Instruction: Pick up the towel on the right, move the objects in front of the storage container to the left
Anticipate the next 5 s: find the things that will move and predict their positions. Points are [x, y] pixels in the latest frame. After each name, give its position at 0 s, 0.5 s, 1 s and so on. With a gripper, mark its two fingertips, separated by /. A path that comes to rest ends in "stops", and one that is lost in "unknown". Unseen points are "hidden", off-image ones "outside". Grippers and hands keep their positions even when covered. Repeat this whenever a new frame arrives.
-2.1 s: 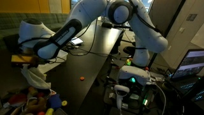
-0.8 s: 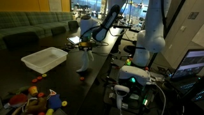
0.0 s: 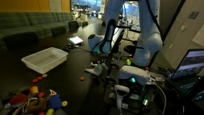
white towel: [96, 69] [97, 72] [95, 72] [91, 71] [85, 72] [84, 76] [79, 83] [75, 89] [73, 91] [72, 85] [72, 80]
orange disc: [82, 78] [82, 78] [82, 78] [82, 78] [82, 79] [80, 84] [76, 92] [72, 101] [70, 107] stops
gripper: [100, 65]/[99, 65] [100, 71]/[98, 71] [98, 75]/[96, 75] [90, 73]/[89, 73] [84, 76]/[83, 76] [86, 80]/[84, 81] [82, 86]/[81, 87] [74, 95]/[72, 95] [68, 101]/[66, 102] [69, 95]/[67, 95] [72, 82]/[70, 83]

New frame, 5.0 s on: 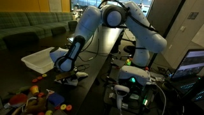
white towel: [72, 80] [70, 74] [67, 71] [63, 72] [58, 74] [54, 75] [52, 77] [48, 79] [45, 80] [46, 79] [52, 77]
gripper: [72, 82]/[70, 83] [70, 74]/[69, 74] [65, 72]/[63, 72] [60, 72]/[58, 73] [54, 75]/[53, 75] [48, 79]/[46, 80] [47, 79]/[46, 80] [44, 81]/[42, 81] [41, 84]/[39, 84] [46, 82]/[44, 82] [51, 80]/[50, 81]

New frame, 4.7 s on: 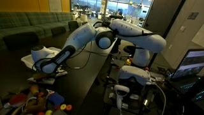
white towel: [47, 78] [56, 75] [64, 72] [72, 68] [72, 67] [68, 61] [62, 53] [56, 46] [52, 46] [51, 54] [50, 58]
gripper: [48, 81]/[46, 82] [57, 79]/[55, 79] [69, 74]/[67, 74] [72, 72]/[71, 72] [72, 65]/[72, 65] [67, 54]/[67, 54] [60, 43]/[60, 43] [52, 35]/[52, 35] [49, 36]/[49, 36] [49, 42]/[47, 41] [53, 42]/[45, 43]

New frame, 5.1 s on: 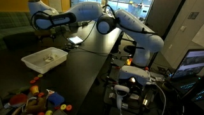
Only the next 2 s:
gripper: [53, 41]/[44, 42] [56, 37]/[45, 39] [62, 39]/[51, 43] [72, 40]/[62, 44] [86, 39]/[77, 43]

